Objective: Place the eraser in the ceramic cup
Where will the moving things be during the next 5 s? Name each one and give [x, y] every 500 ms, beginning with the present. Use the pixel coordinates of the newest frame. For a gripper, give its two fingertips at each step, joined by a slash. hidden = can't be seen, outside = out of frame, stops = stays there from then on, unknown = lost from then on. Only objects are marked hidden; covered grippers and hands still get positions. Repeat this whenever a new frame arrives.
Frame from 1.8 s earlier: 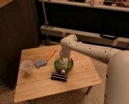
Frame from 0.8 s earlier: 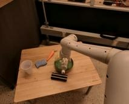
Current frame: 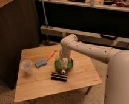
small white bottle: [64, 65] [64, 65] [64, 65] [64, 65] [64, 65] [64, 65] [63, 65] [63, 66] stops
robot's right gripper: [68, 60]/[55, 61] [65, 60]/[53, 65] [63, 60]/[52, 68] [59, 62]/[50, 71] [57, 64]/[49, 75] [56, 68]/[49, 78] [55, 70]/[49, 80] [55, 70]/[49, 81] [58, 66]/[50, 77] [55, 69]/[47, 80] [51, 72]/[43, 83]

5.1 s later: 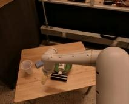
black eraser with white stripes: [59, 77] [59, 77] [59, 79] [59, 82] [59, 83] [59, 83] [59, 83] [59, 84] [59, 84] [59, 79] [56, 70]
green bowl: [63, 65] [63, 65] [65, 64] [66, 63] stops
small white bottle: [62, 66] [62, 66] [65, 64] [68, 62] [68, 62] stops
robot's right gripper: [50, 72]/[43, 83] [52, 74]/[45, 84] [60, 69]/[51, 79] [64, 68]/[55, 77] [60, 67]/[50, 77] [57, 69]/[48, 80] [55, 76]/[46, 86] [54, 78]/[49, 85] [53, 80]/[52, 82] [53, 75]/[51, 77] [51, 65]/[49, 67]

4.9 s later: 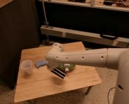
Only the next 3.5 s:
black eraser with white stripes: [58, 72] [51, 60] [40, 55] [31, 54] [25, 57] [22, 60] [23, 61] [23, 62]
robot's right gripper: [52, 68]/[50, 69] [44, 55]/[43, 57] [33, 49]/[31, 51] [26, 49]/[25, 51] [18, 55]/[17, 56] [14, 58]/[13, 60] [17, 58]/[16, 60] [16, 59]/[14, 61]

